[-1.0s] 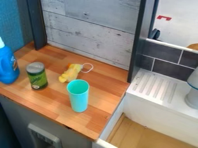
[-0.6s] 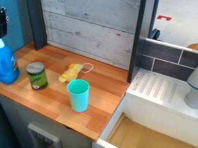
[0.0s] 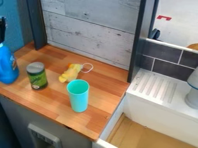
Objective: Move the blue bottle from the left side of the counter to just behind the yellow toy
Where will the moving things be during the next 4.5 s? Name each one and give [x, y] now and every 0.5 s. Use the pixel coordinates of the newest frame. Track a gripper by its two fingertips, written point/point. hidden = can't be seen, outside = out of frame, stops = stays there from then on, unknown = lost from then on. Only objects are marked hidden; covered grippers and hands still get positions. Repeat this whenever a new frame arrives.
blue detergent bottle: [6, 62] [5, 61] [4, 53] [16, 49] [36, 48] [53, 47] [62, 50] [60, 50] [62, 50] [63, 49]
black robot gripper: [0, 43]/[2, 42] [0, 45]/[2, 45] [0, 36]/[1, 35] [10, 32]/[12, 31] [27, 31]/[32, 31] [43, 31]/[49, 32] [53, 33]/[58, 35] [46, 34]/[59, 36] [46, 34]/[61, 38] [32, 19]/[48, 22]

